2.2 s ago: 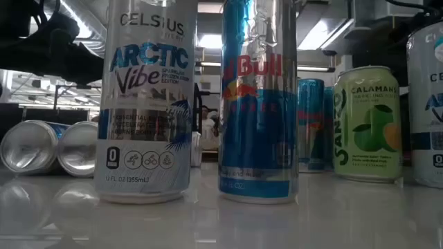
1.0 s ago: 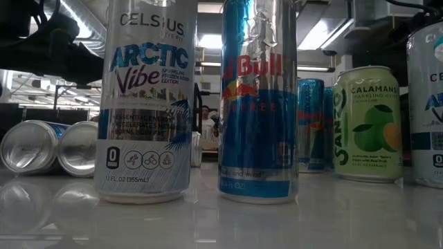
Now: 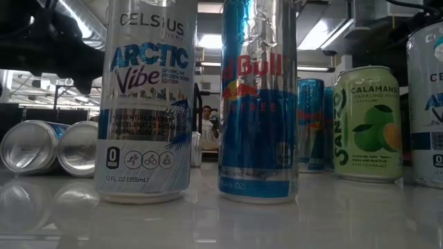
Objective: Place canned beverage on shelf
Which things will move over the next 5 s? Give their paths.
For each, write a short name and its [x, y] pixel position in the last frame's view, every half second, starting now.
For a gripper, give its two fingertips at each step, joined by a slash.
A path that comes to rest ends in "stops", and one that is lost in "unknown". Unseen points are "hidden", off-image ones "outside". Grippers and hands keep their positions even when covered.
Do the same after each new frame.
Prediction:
right gripper: [390, 40]/[405, 54] [364, 39]/[378, 52] [333, 39]/[347, 50] [308, 43]/[321, 52] [312, 67]/[323, 67] [320, 74]/[348, 68] [321, 78]/[355, 74] [324, 87]/[356, 84] [327, 94]/[353, 93] [331, 98]/[348, 98] [333, 93]/[350, 93]

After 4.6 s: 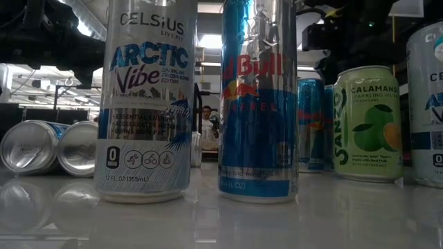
slim blue Red Bull can: [336, 128] [338, 121] [333, 104] [328, 88] hidden hidden hidden hidden hidden hidden [319, 122]
right gripper: [331, 98]/[348, 98] [333, 91]/[350, 91] [329, 79]/[345, 77] [326, 66]/[339, 62] [323, 73]/[335, 71] [320, 84]/[332, 84] [317, 96]/[329, 98] [316, 101]/[329, 103] [316, 104]/[329, 104] [315, 104]/[330, 104] [318, 86]/[331, 97]

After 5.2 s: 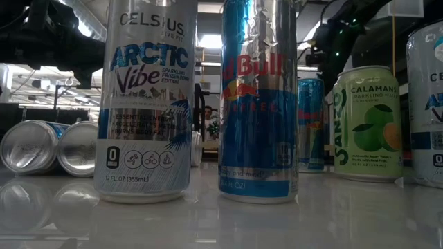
left gripper: [86, 86]/[100, 75] [86, 86]/[100, 75] [91, 71]/[107, 61] [103, 61]/[118, 53] [111, 56]/[125, 49] stops
right gripper: [319, 77]/[332, 93] [311, 55]/[331, 70] [298, 33]/[317, 29] [299, 26]/[313, 23] [302, 36]/[312, 32] [305, 68]/[317, 65] [310, 81]/[322, 85] [304, 84]/[313, 92] [302, 85]/[309, 97] [301, 86]/[309, 99] [302, 92]/[309, 105]

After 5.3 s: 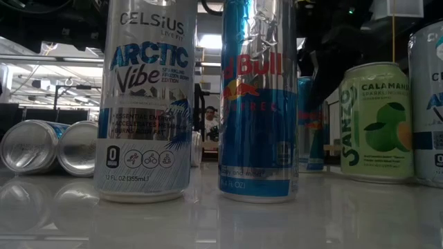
slim blue Red Bull can: [309, 124] [309, 119] [333, 80] [329, 77] [326, 74] [326, 89] [329, 105] [332, 116] [331, 117] [329, 119] [328, 120]
right gripper: [303, 97]/[309, 110] [305, 91]/[311, 104] [328, 55]/[346, 68] [326, 58]/[341, 65] [324, 61]/[335, 62] [324, 78]/[333, 77] [326, 96]/[336, 94] [330, 107]/[341, 105] [329, 107]/[340, 106] [326, 109]/[338, 108] [325, 111]/[337, 109]

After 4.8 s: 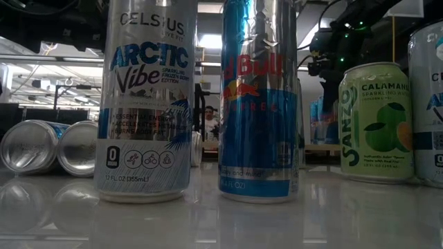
left gripper: [111, 58]/[125, 51] [111, 58]/[125, 51] [111, 58]/[125, 51] [111, 58]/[125, 51] [110, 57]/[124, 50] [109, 51]/[122, 44] [101, 43]/[116, 35] [75, 30]/[93, 21] outside outside outside
right gripper: [325, 111]/[337, 109] [325, 111]/[337, 109] [325, 111]/[338, 110] [326, 112]/[341, 111] [326, 110]/[343, 108] [321, 94]/[333, 93] [314, 77]/[322, 79] [300, 62]/[306, 70] [287, 57]/[295, 64] [279, 59]/[290, 64] [278, 64]/[290, 69]

